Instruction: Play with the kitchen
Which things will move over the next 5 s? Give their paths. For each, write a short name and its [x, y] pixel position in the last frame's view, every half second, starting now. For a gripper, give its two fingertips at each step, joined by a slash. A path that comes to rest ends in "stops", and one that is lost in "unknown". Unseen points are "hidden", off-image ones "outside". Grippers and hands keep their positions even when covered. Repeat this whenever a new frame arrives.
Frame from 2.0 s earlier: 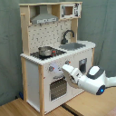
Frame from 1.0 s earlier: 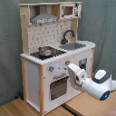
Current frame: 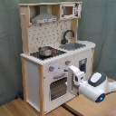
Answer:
white oven door with window and grey handle: [58, 88] [58, 88] [58, 88] [58, 88] [58, 88] [58, 88] [58, 88] [61, 91] [64, 93] [65, 94] [65, 94]
gripper: [65, 70]/[65, 79] [64, 71]/[63, 80] [64, 71]/[62, 80] [66, 69]/[65, 78] [65, 69]/[65, 78] [61, 70]/[61, 79] [61, 75]/[61, 75] [64, 77]/[64, 77] [65, 80]/[65, 80] [66, 81]/[66, 81] [66, 77]/[66, 86]

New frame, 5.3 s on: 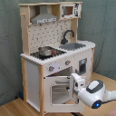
gripper: [68, 77]/[67, 87] [66, 77]/[66, 88] [66, 74]/[66, 85] [65, 71]/[66, 81] [65, 67]/[67, 76] [65, 60]/[68, 69] [65, 54]/[70, 63] [67, 50]/[73, 59] [70, 49]/[76, 58] [72, 49]/[80, 57] [75, 51]/[83, 58]

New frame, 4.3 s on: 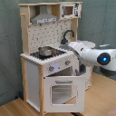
gripper: [71, 49]/[78, 57] [74, 50]/[82, 58] [76, 52]/[85, 59] [77, 50]/[87, 56] [78, 48]/[88, 53] [78, 49]/[89, 52] [78, 55]/[89, 57] [79, 60]/[90, 61] [78, 62]/[88, 62] [76, 66]/[87, 65] [75, 71]/[85, 69]

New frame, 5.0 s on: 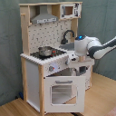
white oven door with window and grey handle: [65, 94] [65, 94] [65, 94] [65, 94] [65, 94] [65, 94] [65, 95] [65, 97] [65, 99] [64, 100] [64, 101]
gripper: [75, 71]/[85, 69] [78, 72]/[82, 71] [80, 72]/[80, 72] [78, 74]/[78, 74] [78, 78]/[78, 78] [79, 81]/[79, 81] [80, 84]/[80, 84] [80, 87]/[80, 87] [81, 89]/[81, 89] [81, 91]/[81, 91] [81, 89]/[81, 89]

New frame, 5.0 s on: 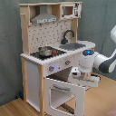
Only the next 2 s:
gripper: [81, 89]/[81, 89] [78, 87]/[84, 89] [75, 85]/[86, 88] [77, 82]/[87, 87] [78, 79]/[88, 84]

